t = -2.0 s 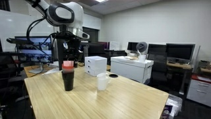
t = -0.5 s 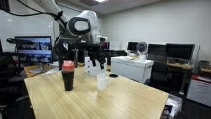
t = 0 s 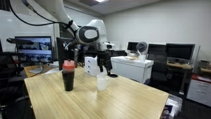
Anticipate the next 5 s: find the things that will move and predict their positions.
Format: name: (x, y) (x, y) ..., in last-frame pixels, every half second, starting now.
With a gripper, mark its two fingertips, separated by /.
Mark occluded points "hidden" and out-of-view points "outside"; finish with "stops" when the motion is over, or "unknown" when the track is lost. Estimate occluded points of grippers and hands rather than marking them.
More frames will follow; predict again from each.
gripper: (109, 75)/(102, 72) (109, 77)/(103, 73) (110, 73)/(104, 69) (109, 75)/(103, 71) (108, 79)/(103, 74) (108, 79)/(103, 75) (106, 80)/(101, 76) (107, 79)/(102, 75) (108, 79)/(103, 74) (106, 82)/(101, 77) (105, 86)/(100, 82)

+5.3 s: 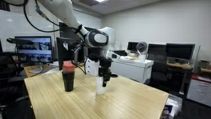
large white mug: (101, 86) (101, 85) (102, 83) (99, 77) (91, 80) (88, 81) (89, 82) (85, 90) (83, 93) stops
small white cup: (101, 81) (101, 81) (102, 78) (99, 72) (91, 75) (88, 76) (89, 76) (85, 84) (82, 87) stops
gripper: (104, 87)/(101, 84) (103, 85)/(103, 85) (104, 82)/(103, 81) (101, 76)/(101, 75) (93, 80)/(92, 80) (90, 81)/(89, 80) (91, 80)/(90, 80) (86, 88)/(84, 86) (82, 95)/(79, 91) (85, 90)/(80, 84) (85, 88)/(81, 85)

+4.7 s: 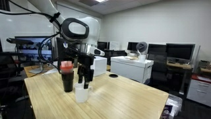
small white cup: (81, 87) (81, 87) (81, 84) (80, 77) (83, 65) (81, 54) (74, 51) (68, 50) (64, 51) (62, 53) (64, 56)
gripper: (86, 89)/(80, 83) (84, 88)/(82, 86) (82, 86)/(82, 86) (81, 78)/(81, 77) (87, 63)/(86, 63) (83, 52)/(83, 52) (75, 50)/(74, 50) (70, 49)/(69, 49) (64, 50)/(63, 50) (64, 52)/(63, 52) (67, 56)/(66, 55)

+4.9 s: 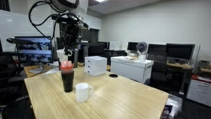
small white cup: (63, 56) (65, 56) (66, 59) (65, 61) (66, 61) (68, 61) (68, 61) (67, 61) (68, 61) stops
gripper: (66, 55)/(65, 55) (69, 56)/(68, 56) (69, 58)/(68, 58) (69, 62)/(67, 61) (70, 63)/(69, 62) (73, 62)/(72, 62) (73, 64)/(68, 63) (74, 65)/(64, 62) (78, 66)/(67, 63) (78, 68)/(68, 65) (76, 69)/(69, 67)

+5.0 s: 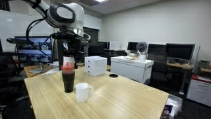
small white cup: (69, 62) (69, 62) (69, 61) (69, 59) (71, 54) (73, 50) (77, 48) (82, 48) (88, 57) (90, 70) (87, 83)
red plastic cup: (68, 72) (69, 72) (69, 72) (70, 70) (72, 66) (74, 61) (78, 59) (83, 61) (89, 72) (89, 87) (85, 100)
small pink cup: (68, 66) (69, 66) (69, 66) (69, 64) (71, 59) (73, 54) (77, 53) (82, 53) (88, 63) (87, 78) (83, 91)
gripper: (76, 69)/(69, 67) (74, 68)/(72, 67) (74, 68)/(72, 67) (74, 66)/(73, 66) (77, 61)/(75, 61) (79, 55)/(77, 55) (81, 52)/(79, 52) (88, 53)/(87, 53) (93, 65)/(92, 64) (93, 80)/(93, 78) (86, 94)/(86, 92)

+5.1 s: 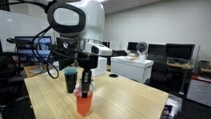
small white cup: (86, 86) (88, 86) (90, 90) stops
small pink cup: (82, 94) (84, 93) (85, 98) stops
gripper: (85, 97)/(85, 96) (86, 96)/(87, 94) (88, 97)/(89, 92) (91, 85)/(93, 77) (90, 67)/(89, 63) (79, 77)/(79, 72) (77, 83)/(78, 77) (80, 88)/(80, 81) (82, 89)/(82, 82) (81, 92)/(81, 86) (83, 90)/(83, 86)

